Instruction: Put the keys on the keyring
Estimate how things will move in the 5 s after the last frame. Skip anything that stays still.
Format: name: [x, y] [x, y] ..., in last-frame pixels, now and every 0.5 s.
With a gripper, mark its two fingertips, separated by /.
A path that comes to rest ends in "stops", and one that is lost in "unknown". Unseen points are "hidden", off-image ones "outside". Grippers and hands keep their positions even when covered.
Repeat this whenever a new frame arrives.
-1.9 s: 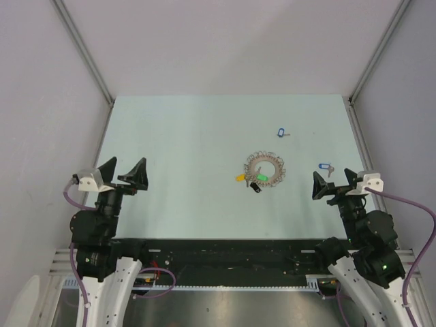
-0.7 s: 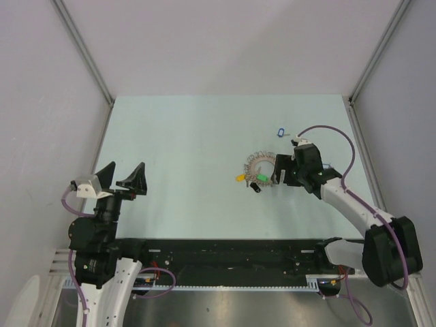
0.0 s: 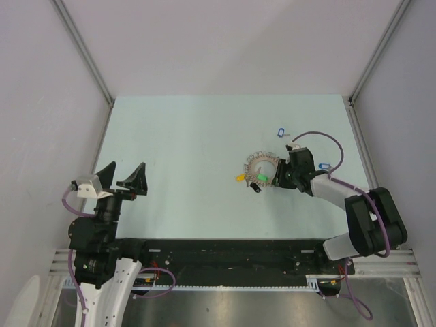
large metal keyring with tagged keys: [265, 169] [265, 169] [259, 170] [244, 176] [232, 183] [226, 186] stops
robot's left gripper: [115, 161]/[142, 161] [116, 161]/[143, 161] [123, 159]/[150, 161] [168, 152]/[187, 165] [205, 151]/[217, 171] [215, 167]/[222, 181] [222, 173]/[226, 185] [225, 177]/[227, 185] [228, 183]/[228, 183] [224, 183]/[224, 183] [224, 179]/[224, 179]
robot's right gripper: [273, 182]/[279, 183] [274, 182]/[276, 182] [268, 177]/[268, 177] [246, 168]/[246, 168] [233, 175]/[233, 175] [228, 179]/[228, 179] [227, 179]/[227, 179] [226, 181]/[226, 181] [227, 179]/[227, 179] [234, 175]/[239, 164] [232, 187]/[237, 175]

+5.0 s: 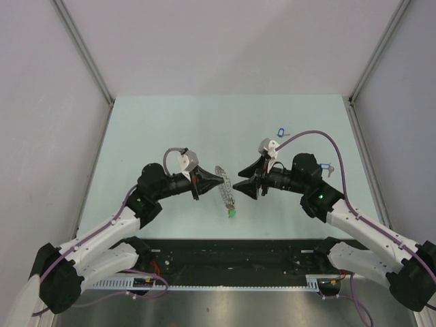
large metal keyring with tagged keys: [225, 187] [225, 182] [216, 186] [206, 189] [204, 192] stops
robot's left gripper: [223, 179]/[223, 179] [224, 175]/[224, 175] [220, 171]/[220, 171] [199, 179]/[199, 179] [216, 181]/[216, 181] [215, 178]/[222, 182] [189, 166]/[210, 174] [187, 170]/[207, 178] [188, 170]/[209, 178] [181, 169]/[202, 175] [182, 172]/[203, 178]
robot's right gripper: [233, 185]/[238, 174] [227, 191]/[230, 179] [232, 188]/[236, 175] [242, 178]/[252, 169] [242, 179]/[254, 170] [237, 184]/[249, 176] [231, 186]/[238, 180] [223, 196]/[227, 193] [220, 198]/[223, 196] [203, 209]/[206, 206] [218, 186]/[222, 182]

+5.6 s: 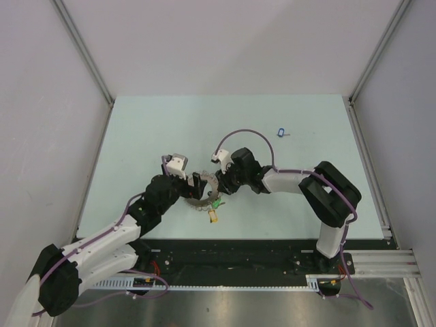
robot's right gripper: [218, 189]/[221, 185] [219, 187]/[221, 185] [221, 185]/[223, 182] [222, 184]/[225, 181] [222, 183]/[225, 180] [220, 184]/[223, 179] [220, 186]/[221, 182] [218, 185]/[218, 185] [213, 199]/[213, 199] [217, 196]/[219, 193] [215, 196]/[218, 193]

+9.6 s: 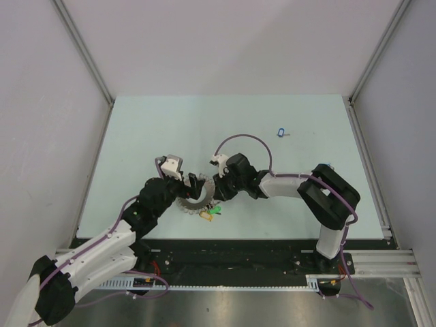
large metal keyring with tagged keys: [196, 194] [196, 194] [197, 194] [197, 194] [198, 194] [216, 191] [228, 185] [239, 188] [232, 191] [231, 193] [230, 197]
robot's left gripper: [183, 172]/[204, 179] [183, 172]/[204, 179] [184, 172]/[204, 179] [184, 172]/[204, 179] [184, 172]/[204, 179] [188, 169]/[207, 179] [201, 161]/[216, 180] [218, 166]/[224, 185] [227, 179]/[228, 187] [230, 183]/[230, 189] [231, 186]/[231, 188]
robot's right gripper: [214, 197]/[216, 196] [216, 198]/[219, 195] [214, 196]/[216, 195] [214, 195]/[214, 195] [215, 196]/[215, 196] [218, 181]/[218, 181] [231, 175]/[231, 175] [236, 179]/[236, 179] [233, 182]/[233, 182] stops

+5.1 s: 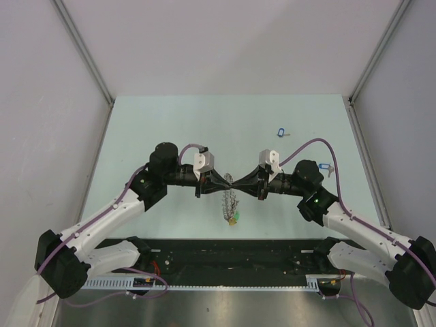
large metal keyring with tagged keys: [230, 197] [233, 193] [231, 193] [230, 192] [230, 194] [230, 195] [227, 189] [214, 188] [210, 187] [207, 184] [206, 180]
robot's left gripper: [231, 186]/[231, 187] [231, 187]/[231, 187] [230, 184]/[230, 184] [229, 182]/[229, 182] [230, 187]/[230, 187] [230, 190]/[230, 190] [224, 182]/[224, 182] [212, 179]/[212, 179] [207, 176]/[207, 176] [204, 174]/[204, 174] [203, 173]/[203, 173]
robot's right gripper: [231, 184]/[231, 184] [238, 177]/[243, 165] [238, 177]/[244, 166] [236, 184]/[240, 171] [234, 183]/[238, 171] [240, 171]/[247, 163] [240, 177]/[246, 168] [246, 175]/[256, 165] [292, 154]/[310, 157] [328, 161]/[338, 166] [332, 156]/[336, 158]

